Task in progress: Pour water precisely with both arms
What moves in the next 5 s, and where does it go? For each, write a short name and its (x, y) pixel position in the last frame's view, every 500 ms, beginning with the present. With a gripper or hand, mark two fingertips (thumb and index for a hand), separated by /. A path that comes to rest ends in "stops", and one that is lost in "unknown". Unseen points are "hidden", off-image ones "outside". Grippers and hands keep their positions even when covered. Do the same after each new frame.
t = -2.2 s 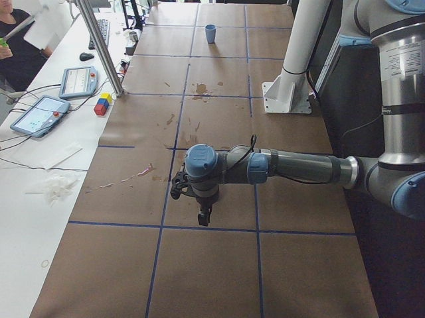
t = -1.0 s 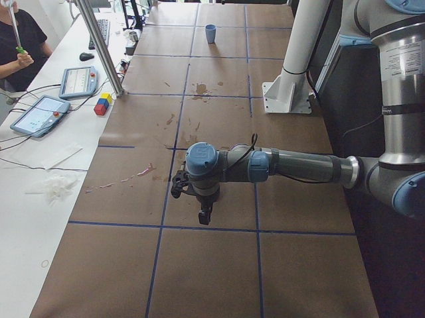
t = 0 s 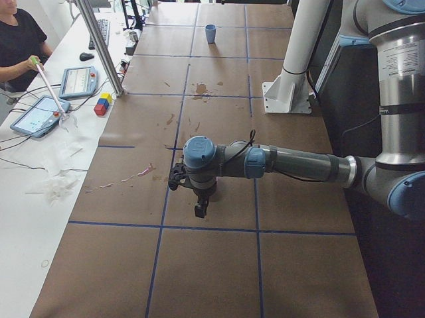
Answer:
light green bowl: hidden hidden (207, 182) (207, 182) hidden hidden hidden hidden hidden hidden (207, 92)
white reacher tool with green handle: (52, 93) (60, 99) (65, 103) stops
hand on the left: (38, 60)/(42, 66) (43, 60)/(47, 68) (45, 62)/(50, 70) (41, 69)/(45, 72) outside outside outside outside outside outside outside
robot's left gripper: (204, 213)/(211, 191) (203, 202)/(204, 181) (201, 196)/(200, 177) (199, 201)/(199, 183) (205, 199)/(205, 182) (207, 195)/(207, 188) (207, 182)/(207, 181) (203, 156)/(203, 155) (207, 130)/(207, 130) (208, 114)/(208, 114) (210, 104)/(210, 103)

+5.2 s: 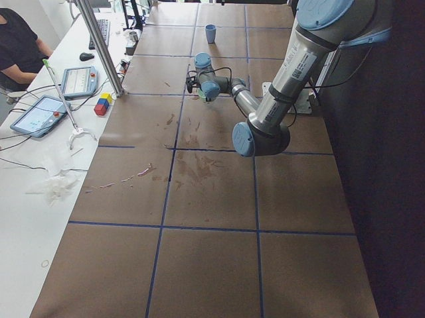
robot's left gripper: (210, 101)/(210, 101) (209, 99)/(209, 98) (210, 98)/(210, 97) (210, 99)/(210, 93) (211, 98)/(210, 90) (211, 102)/(211, 92) (214, 109)/(213, 95) (214, 110)/(212, 96) (212, 110)/(211, 96) stops
robot's right gripper: (223, 5)/(221, 1) (223, 5)/(221, 1) (223, 5)/(221, 1) (223, 5)/(221, 1) (222, 7)/(220, 4) (224, 15)/(221, 12) (224, 23)/(222, 18) (224, 29)/(222, 23) (222, 33)/(221, 26) (220, 32)/(220, 25) (218, 33)/(218, 26)

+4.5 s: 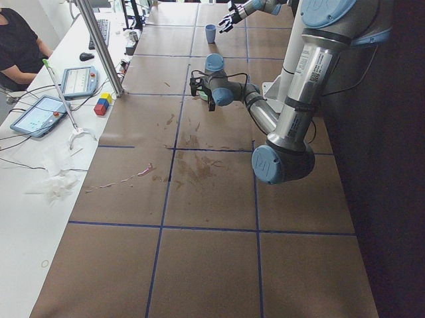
robot's right gripper: (220, 32)/(219, 25) (218, 34)/(217, 26) (217, 35)/(217, 28) (217, 38)/(216, 30) (216, 39)/(216, 31) (214, 38)/(214, 31) (212, 37)/(212, 30) (211, 38)/(211, 31) (211, 38)/(211, 30) stops

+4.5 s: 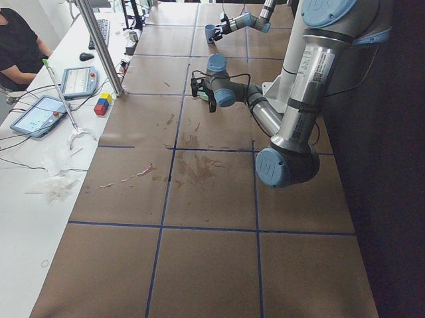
blue cup: (211, 34) (209, 32) (207, 31) (206, 29) (207, 37) (209, 45) (209, 52) (209, 59) (209, 65) (209, 68) (208, 70)
robot's left gripper: (211, 112)/(210, 97) (212, 112)/(210, 97) (212, 112)/(210, 97) (212, 113)/(210, 98) (211, 114)/(209, 99) (210, 117)/(209, 102) stops
robot's right gripper: (210, 39)/(210, 32) (208, 39)/(208, 33) (206, 37)/(206, 30) (204, 36)/(204, 29) (202, 39)/(202, 31) (205, 52)/(203, 43) (209, 65)/(207, 54) (210, 69)/(207, 57) (210, 73)/(206, 61) (208, 76)/(205, 64) (207, 75)/(203, 64)

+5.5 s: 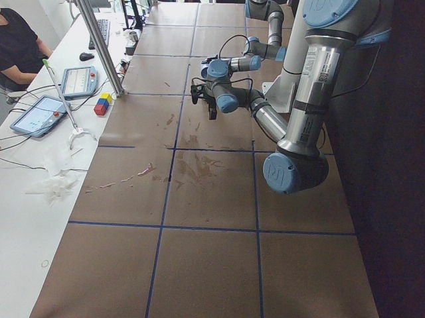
blue cup: (207, 72) (207, 72) (207, 72) (207, 71) (207, 68) (208, 60) (209, 53) (209, 45) (209, 37) (209, 30) (209, 30)
robot's right gripper: (206, 74)/(202, 64) (206, 72)/(202, 64) (206, 72)/(202, 64) (206, 71)/(201, 64) (205, 69)/(201, 60) (205, 70)/(201, 58) (208, 64)/(206, 53) (210, 54)/(209, 45) (208, 41)/(208, 35) (207, 35)/(208, 30) (207, 36)/(208, 30)

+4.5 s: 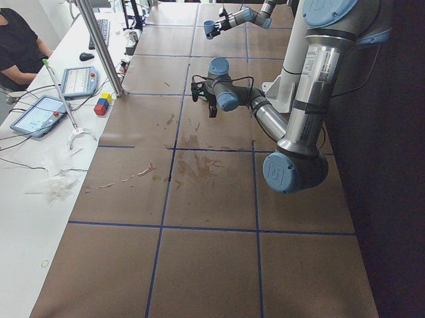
robot's left gripper: (211, 117)/(209, 102) (212, 116)/(210, 101) (212, 116)/(210, 101) (212, 116)/(210, 101) (212, 116)/(210, 100) (212, 116)/(210, 101) (214, 115)/(211, 100) (213, 103)/(211, 89) (212, 102)/(211, 89) stops
robot's right gripper: (207, 35)/(208, 30) (207, 36)/(208, 31) (206, 38)/(208, 32) (207, 39)/(208, 32) (207, 37)/(208, 30) (208, 30)/(209, 23) (207, 22)/(207, 14) (204, 15)/(204, 7) (209, 2)/outside outside outside

